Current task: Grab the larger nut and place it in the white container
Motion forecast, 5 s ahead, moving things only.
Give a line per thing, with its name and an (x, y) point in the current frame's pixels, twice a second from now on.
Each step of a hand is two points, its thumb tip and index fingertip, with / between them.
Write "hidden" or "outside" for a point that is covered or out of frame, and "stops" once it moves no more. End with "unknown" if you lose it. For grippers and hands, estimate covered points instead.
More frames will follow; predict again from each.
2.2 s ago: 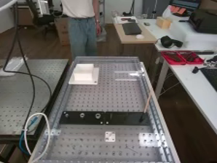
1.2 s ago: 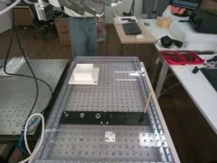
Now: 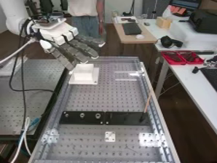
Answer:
five-fingered robot hand: (89, 43)/(103, 45) (81, 67)/(96, 75) (78, 89)/(86, 97) (77, 99)/(83, 107) (78, 104)/(84, 112) (81, 103)/(83, 111) (83, 105)/(83, 112) (83, 107)/(82, 115) (83, 109)/(81, 116) (83, 110)/(81, 117) (84, 112)/(81, 118)
human hand in black glove on the left: outside (77, 6)/(81, 8) (76, 13)/(79, 16) (76, 16)/(78, 19) (77, 17)/(78, 21) (79, 18)/(80, 21) (80, 19)/(80, 23) (80, 20)/(80, 23) stops

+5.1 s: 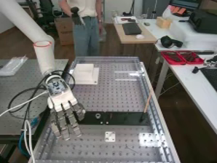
silver hex nut: (82, 116) (82, 116) (82, 116) (83, 111) hidden hidden hidden hidden hidden hidden hidden
five-fingered robot hand: (84, 112)/(81, 119) (84, 113)/(82, 119) (84, 113)/(82, 119) (86, 109)/(82, 114) (88, 95)/(87, 99) (90, 81)/(91, 84) (92, 69)/(95, 71) (93, 66)/(96, 68) (93, 64)/(96, 64) (91, 61)/(95, 62) (89, 62)/(95, 61)
human hand in black glove on the left: (81, 21)/(81, 25) (81, 21)/(81, 25) (81, 21)/(81, 25) (81, 17)/(81, 20) (80, 14)/(82, 17) (79, 12)/(82, 13) (79, 9)/(82, 10) stops
bare human hand on the right: (100, 32)/(100, 35) (100, 32)/(100, 35) (100, 32)/(100, 35) (100, 33)/(100, 36) (97, 33)/(98, 36) (94, 33)/(95, 36) (91, 33)/(93, 36) (91, 32)/(93, 35) (91, 32)/(92, 35) (90, 32)/(91, 35) (89, 31)/(90, 34)

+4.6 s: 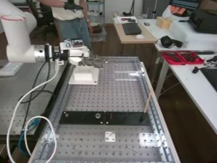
five-fingered robot hand: (91, 61)/(95, 61) (89, 62)/(95, 61) (89, 64)/(100, 63) (95, 56)/(109, 54) (94, 48)/(110, 49) (97, 41)/(115, 43) (104, 37)/(123, 37) (107, 36)/(126, 36) (107, 36)/(125, 35) (106, 33)/(125, 32) (105, 31)/(123, 30)
bare human hand on the right: (90, 32)/(91, 35) (88, 31)/(90, 34) (90, 32)/(92, 35) (106, 29)/(108, 33) (117, 29)/(123, 31) (124, 29)/(131, 29) (123, 29)/(131, 29) (124, 29)/(131, 29) (123, 29)/(131, 28) (113, 26)/(119, 27) (98, 22)/(101, 25)

